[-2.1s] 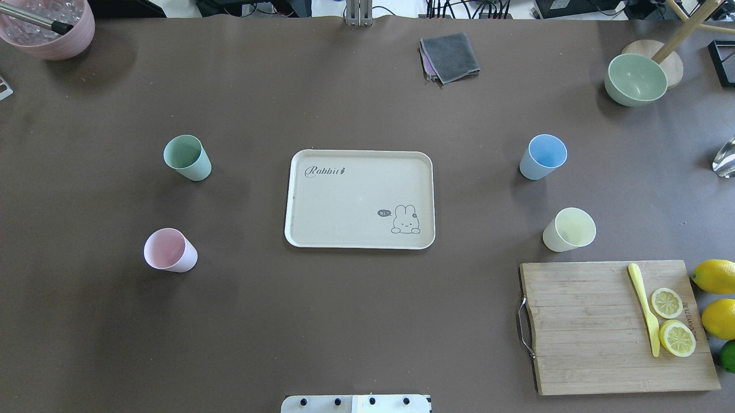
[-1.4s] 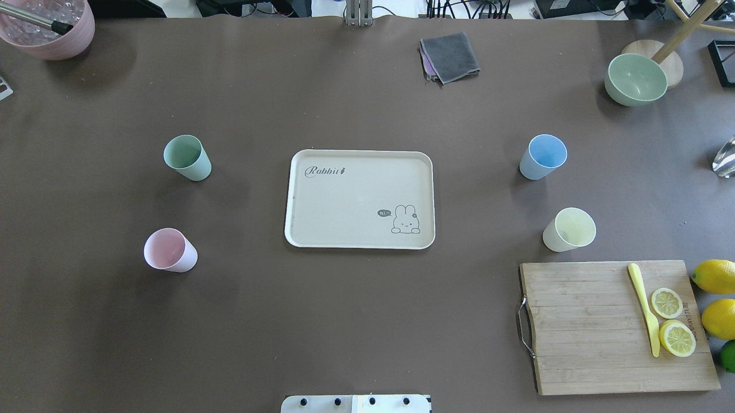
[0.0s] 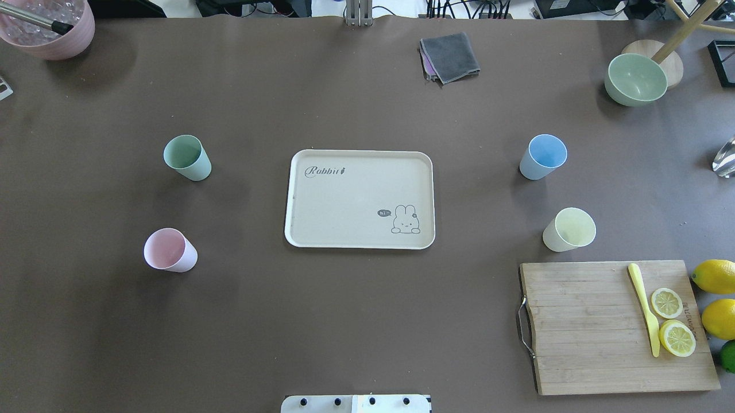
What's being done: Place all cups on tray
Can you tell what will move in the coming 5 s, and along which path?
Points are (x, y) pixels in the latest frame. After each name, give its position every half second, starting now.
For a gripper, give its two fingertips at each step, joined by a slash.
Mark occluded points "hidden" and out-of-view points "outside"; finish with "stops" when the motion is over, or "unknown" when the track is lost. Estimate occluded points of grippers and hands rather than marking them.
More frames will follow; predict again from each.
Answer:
pale yellow cup: (568, 229) (568, 229) (568, 229) (568, 229) (568, 229) (568, 229) (568, 229) (568, 229) (568, 229) (565, 222) (541, 188)
robot's left gripper: outside outside outside outside outside/(24, 151) (14, 143)/(46, 152) (18, 145)/(53, 152) (18, 146)/(54, 152) (19, 147)/(54, 153) (23, 146)/(59, 149) (69, 152)/(105, 154)
robot's right gripper: outside outside outside outside (691, 120)/(732, 123) (643, 157)/(680, 157) (599, 199)/(634, 196) (574, 217)/(610, 215) (573, 229)/(595, 227) (581, 225)/(582, 225) (554, 189)/(555, 189)

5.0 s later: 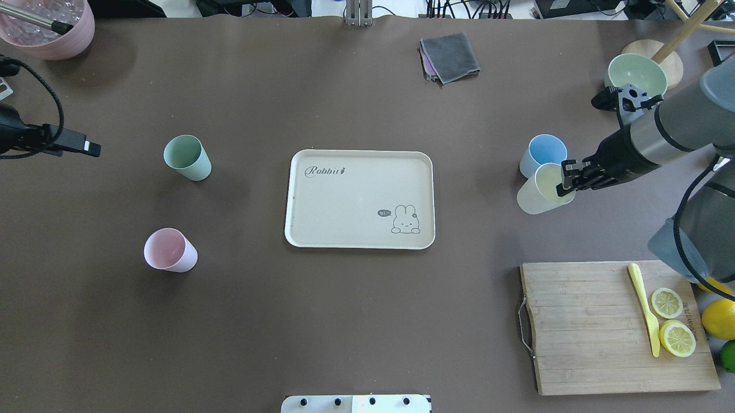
pale yellow cup: (544, 189) (503, 176) (474, 171) (460, 173) (446, 182) (426, 193) (412, 198) (407, 199) stops
pink cup: (170, 250) (170, 250) (170, 250) (170, 250) (172, 245) (187, 224) (222, 203) (255, 190) (287, 184) (311, 192) (317, 208)
robot's left gripper: (65, 151)/(100, 153) (120, 180)/(156, 182) (129, 214)/(165, 218) (134, 233)/(168, 238) (151, 237)/(161, 238) (168, 220)/(169, 220) (203, 196)/(204, 196) (228, 185)/(230, 184) (268, 180)/(269, 180) (293, 189)/(294, 189) (299, 206)/(300, 206)
robot's right gripper: (557, 192)/(559, 192) (514, 174)/(515, 174) (491, 174)/(492, 174) (476, 175)/(477, 175) (461, 185)/(463, 185) (442, 197)/(444, 197) (424, 197)/(425, 197) (410, 194)/(425, 194) (412, 158)/(453, 163) (457, 126)/(500, 134) (512, 108)/(556, 113)

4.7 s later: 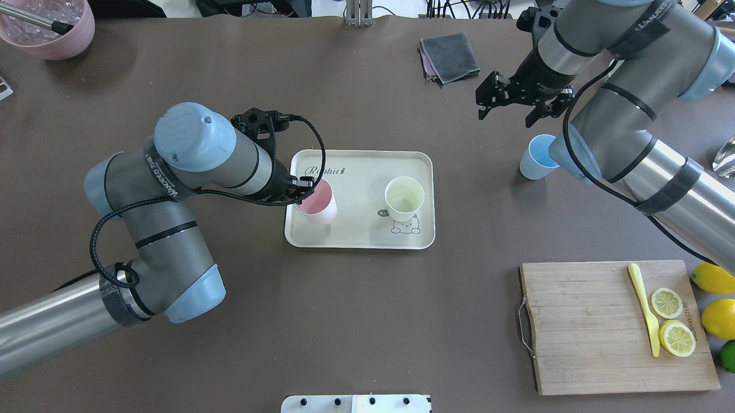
blue cup: (543, 157) (543, 157) (543, 157) (543, 157) (543, 157) (541, 151) (533, 139) (502, 119) (461, 127) (425, 139) (409, 147)
robot's left gripper: (297, 198)/(298, 198) (299, 207)/(302, 207) (283, 201)/(316, 200) (276, 194)/(317, 193) (274, 194)/(315, 192) (272, 192)/(313, 190) (259, 170)/(298, 169) (186, 131)/(224, 139) (153, 122)/(188, 134) (132, 109)/(167, 122) (130, 108)/(164, 120)
robot's right gripper: (479, 118)/(522, 125) (528, 108)/(572, 112) (542, 118)/(586, 122) (549, 139)/(591, 141) (554, 159)/(593, 159) (554, 162)/(564, 162) (553, 138)/(554, 138) (520, 122)/(521, 122) (479, 129)/(480, 129) (441, 142)/(443, 142) (424, 152)/(425, 153)

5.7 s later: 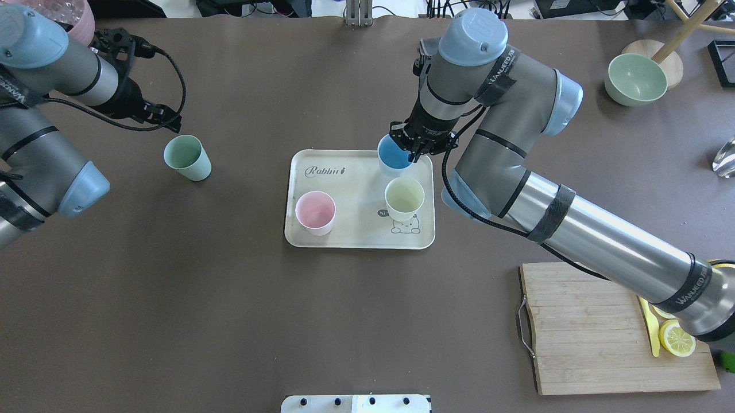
green cup: (187, 157) (187, 157) (187, 157) (189, 156) (233, 149) (278, 141) (314, 148) (321, 160) (321, 164) stops
robot's left gripper: (144, 119)/(177, 128) (148, 132)/(180, 140) (159, 148)/(188, 155) (178, 154)/(180, 154) (196, 133)/(198, 134) (256, 130)/(258, 130) (299, 147)/(301, 148) (305, 159)/(307, 159) (303, 163)/(310, 164) (262, 128)/(302, 132) (148, 82)/(191, 90)
robot's right gripper: (412, 158)/(414, 158) (411, 165)/(413, 165) (411, 168)/(412, 168) (397, 162)/(421, 166) (398, 133)/(440, 142) (428, 120)/(472, 130) (468, 120)/(511, 127) (480, 123)/(523, 128) (485, 122)/(528, 128) (513, 120)/(555, 125) (620, 130)/(663, 131)

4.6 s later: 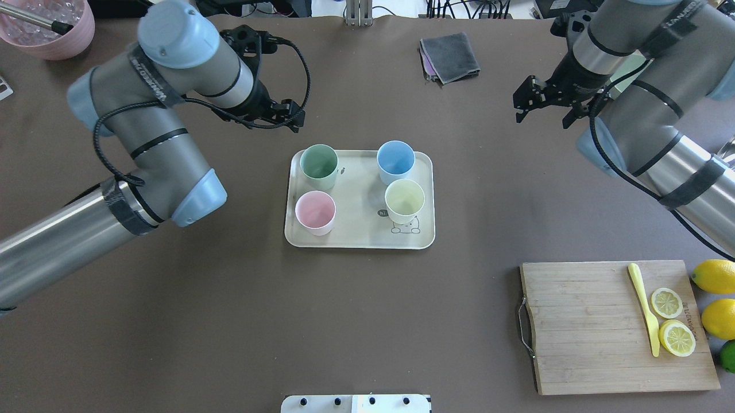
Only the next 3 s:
robot's left gripper: (252, 123)/(293, 127) (135, 79)/(178, 88) outside/(37, 92) outside outside stops
robot's right gripper: (522, 120)/(564, 126) (632, 132)/(675, 132) outside outside outside outside outside

